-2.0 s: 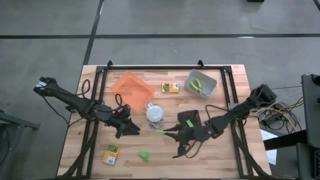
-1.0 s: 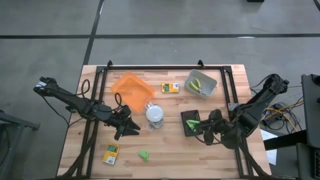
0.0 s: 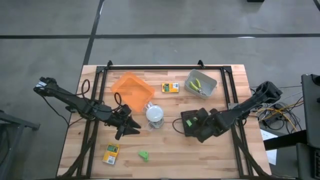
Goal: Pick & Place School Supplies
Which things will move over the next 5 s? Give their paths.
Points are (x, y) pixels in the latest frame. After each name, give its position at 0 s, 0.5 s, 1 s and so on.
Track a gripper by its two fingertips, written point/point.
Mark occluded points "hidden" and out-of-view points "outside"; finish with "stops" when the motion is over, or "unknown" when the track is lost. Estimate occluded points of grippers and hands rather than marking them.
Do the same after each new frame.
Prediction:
robot's right gripper: (196, 120)/(197, 120) (194, 121)/(195, 120) (190, 121)/(190, 120) (185, 121)/(186, 120) (191, 117)/(191, 116) (191, 122)/(192, 120) (191, 123)/(192, 121) (190, 124)/(192, 119) (181, 123)/(182, 119) (173, 125)/(173, 120) (174, 128)/(174, 124)

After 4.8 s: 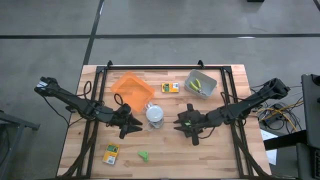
robot's left gripper: (142, 124)/(142, 129) (142, 138)/(141, 144) (143, 154)/(139, 161) (145, 152)/(142, 159) (143, 151)/(141, 158) (142, 150)/(139, 157) (145, 150)/(142, 157) (145, 151)/(142, 157) (144, 150)/(141, 157) (143, 150)/(141, 156) (146, 152)/(144, 159)

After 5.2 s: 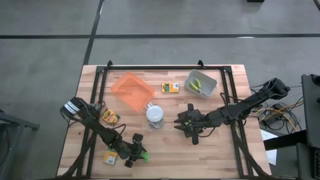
green battery: (143, 154) (144, 154) (144, 154) (145, 146) (146, 137) (148, 131) (150, 138) (147, 143) stops
robot's left gripper: (146, 152)/(144, 158) (145, 152)/(143, 158) (145, 154)/(144, 157) (147, 147)/(147, 151) (144, 127)/(144, 130) (151, 137)/(150, 139) (151, 141)/(151, 142) (148, 145)/(147, 146) stops
robot's right gripper: (174, 127)/(174, 122) (174, 127)/(174, 122) (174, 127)/(174, 122) (174, 127)/(174, 122) (174, 127)/(174, 122) (172, 128)/(172, 124) (160, 134)/(159, 131) (155, 138)/(155, 135) (155, 139)/(154, 136) (155, 139)/(154, 135) (156, 145)/(154, 137)

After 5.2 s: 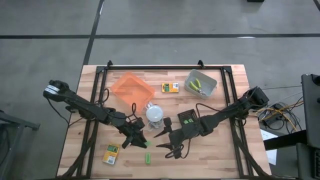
green battery: (146, 143) (149, 144) (152, 144) (154, 143) stops
robot's left gripper: (148, 145)/(147, 147) (152, 140)/(150, 143) (155, 145)/(154, 147) (156, 145)/(154, 148) (156, 145)/(154, 148) (156, 145)/(154, 148) (156, 145)/(154, 148) (156, 144)/(154, 147) (158, 142)/(155, 147) (158, 141)/(155, 147) (153, 140)/(150, 146)

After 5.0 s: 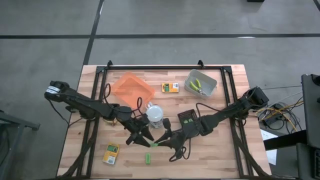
green battery: (154, 145) (164, 137) (175, 130) (189, 123) hidden hidden hidden hidden hidden hidden hidden
robot's left gripper: (153, 140)/(150, 146) (145, 128)/(141, 136) (145, 124)/(141, 133) (147, 120)/(144, 129) (147, 120)/(144, 129) (147, 120)/(144, 129) (147, 120)/(144, 129) (147, 120)/(145, 128) (142, 114)/(146, 117) (141, 127)/(144, 129) (138, 139)/(143, 142)
robot's right gripper: (155, 145)/(155, 144) (158, 143)/(158, 142) (178, 130)/(178, 129) (191, 122)/(191, 121) (190, 121)/(191, 120) (189, 120)/(190, 118) (188, 121)/(191, 117) (182, 125)/(184, 120) (174, 123)/(176, 118) (176, 121)/(178, 116) (177, 121)/(179, 116)

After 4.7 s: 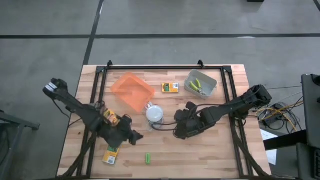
green battery: (147, 159) (147, 159) hidden hidden hidden hidden hidden hidden hidden (155, 133) (162, 135)
robot's left gripper: (139, 134)/(143, 136) (139, 143)/(145, 146) (144, 155)/(150, 157) (146, 156)/(152, 157) (144, 157)/(151, 159) (144, 158)/(151, 160) (145, 159)/(148, 159) (143, 157)/(146, 158) (150, 146)/(153, 147) (152, 124)/(154, 126) (162, 132)/(163, 136)
robot's right gripper: (176, 121)/(178, 116) (177, 121)/(179, 116) (180, 120)/(181, 116) (182, 118)/(183, 114) (182, 118)/(183, 114) (182, 118)/(183, 114) (182, 118)/(183, 114) (182, 118)/(183, 114) (182, 118)/(183, 114) (183, 123)/(184, 120) (174, 129)/(174, 126)

